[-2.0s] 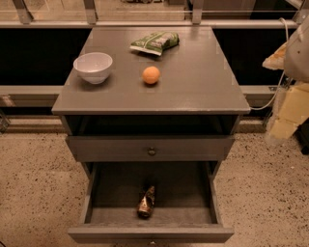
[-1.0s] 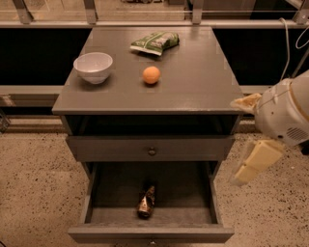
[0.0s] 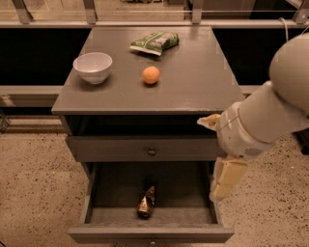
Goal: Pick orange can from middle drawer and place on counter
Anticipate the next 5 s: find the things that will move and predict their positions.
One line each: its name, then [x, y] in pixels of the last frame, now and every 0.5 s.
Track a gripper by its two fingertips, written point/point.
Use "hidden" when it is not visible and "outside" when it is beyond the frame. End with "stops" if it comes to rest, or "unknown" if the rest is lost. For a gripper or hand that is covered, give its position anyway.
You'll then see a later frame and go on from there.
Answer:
robot gripper: [197, 122]/[212, 199] [193, 134]/[209, 207] [192, 137]/[208, 206] [197, 148]/[204, 210] [200, 150]/[205, 210] [198, 150]/[204, 209] [187, 155]/[194, 212] [175, 166]/[179, 221] [167, 170]/[165, 221] [156, 171]/[153, 220] [151, 173]/[147, 219]

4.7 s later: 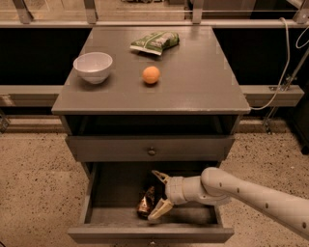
orange can: [147, 200] [147, 200] [147, 200] [147, 199] [146, 199] [147, 199] [150, 193] [156, 187] [167, 177] [178, 163] [190, 150]
robot gripper: [152, 171]/[149, 219] [151, 174]/[146, 219] [152, 175]/[143, 218] [152, 176]/[142, 216] [149, 179]/[141, 215] [149, 180]/[141, 214] [154, 175]/[145, 210] [160, 168]/[152, 207] [169, 156]/[164, 198] [179, 140]/[177, 186] [189, 124]/[189, 174]

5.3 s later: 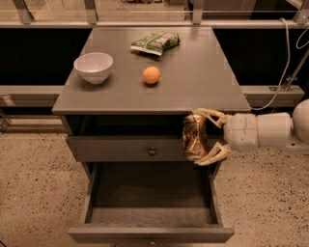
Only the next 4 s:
orange can: [195, 137] [199, 121] [203, 100] [202, 84] [198, 80] [192, 80] [186, 81] [184, 82] [183, 84]
robot gripper: [193, 111]/[195, 163] [197, 94]/[200, 147] [202, 75]/[201, 124] [203, 61]/[200, 106] [199, 57]/[195, 99] [193, 59]/[189, 97] [186, 61]/[183, 95] [185, 60]/[182, 96] [187, 57]/[183, 101]

